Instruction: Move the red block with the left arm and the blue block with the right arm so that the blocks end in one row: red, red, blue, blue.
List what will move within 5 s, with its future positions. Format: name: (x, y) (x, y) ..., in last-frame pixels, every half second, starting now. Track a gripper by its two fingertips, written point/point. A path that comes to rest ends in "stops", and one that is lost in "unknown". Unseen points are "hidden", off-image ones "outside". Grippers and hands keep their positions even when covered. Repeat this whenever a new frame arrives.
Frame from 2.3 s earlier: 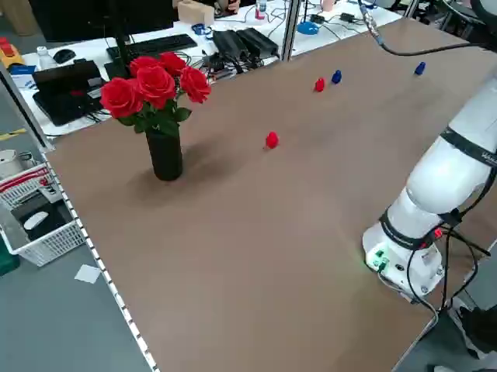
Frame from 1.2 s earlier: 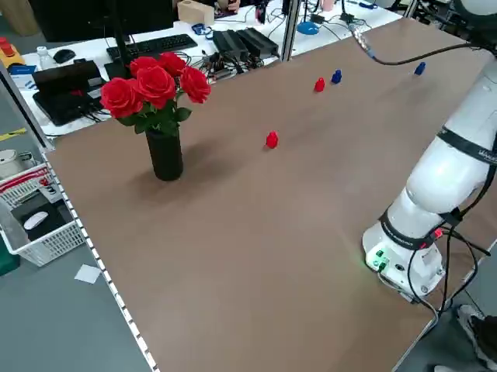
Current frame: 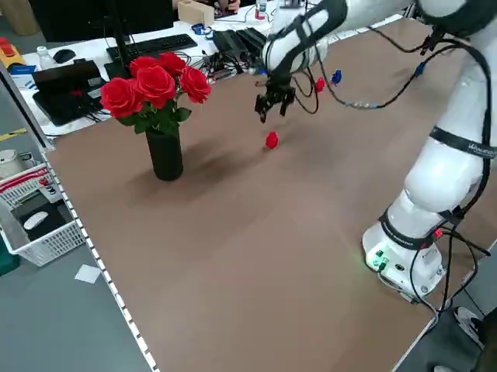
red block: (272, 140) (271, 141) (269, 141) (269, 138) (269, 132) (269, 127) (272, 119) (277, 112) (283, 105) (289, 100) (292, 97)
left gripper: (263, 122)/(283, 115) (263, 130)/(279, 124) (263, 137)/(275, 132) (264, 136)/(273, 132) (265, 130)/(273, 127) (266, 124)/(273, 122) (269, 117)/(276, 114) (274, 109)/(281, 107) (280, 102)/(287, 100) (286, 96)/(293, 94) (288, 95)/(295, 92)
right gripper: (422, 54)/(436, 54) (420, 58)/(431, 59) (418, 63)/(427, 64) (418, 64)/(425, 66) (418, 64)/(425, 66) (418, 64)/(425, 66) (416, 66)/(423, 67) (413, 67)/(420, 68) (409, 67)/(416, 69) (405, 67)/(412, 69) (398, 67)/(405, 69)

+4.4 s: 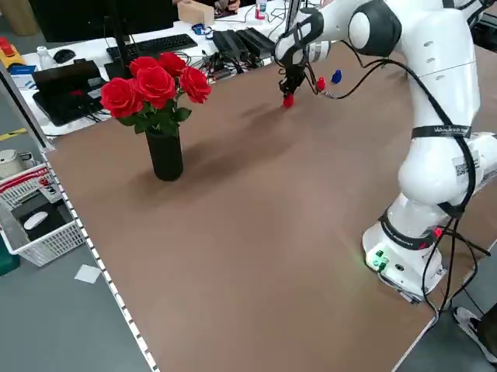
red block: (288, 100) (291, 98) (294, 95) (295, 94) (294, 92) stops
blue block: hidden hidden (391, 71) (386, 71) (376, 71) (369, 72) (363, 72) (361, 71) stops
left gripper: (285, 97)/(292, 95) (288, 95)/(295, 93) (291, 93)/(298, 91) (291, 91)/(298, 89) (291, 89)/(298, 87) (290, 88)/(297, 85) (289, 86)/(299, 83) (285, 76)/(299, 71) (277, 53)/(294, 47) (269, 31)/(288, 23) outside
right gripper: (406, 67)/(413, 69) (399, 67)/(406, 69) (392, 67)/(399, 68) (383, 67)/(390, 68) (374, 67)/(381, 69) (366, 68)/(373, 69) (361, 68)/(368, 69) (358, 69)/(365, 69) (357, 70)/(364, 69) (355, 71)/(362, 69) (355, 68)/(364, 65)

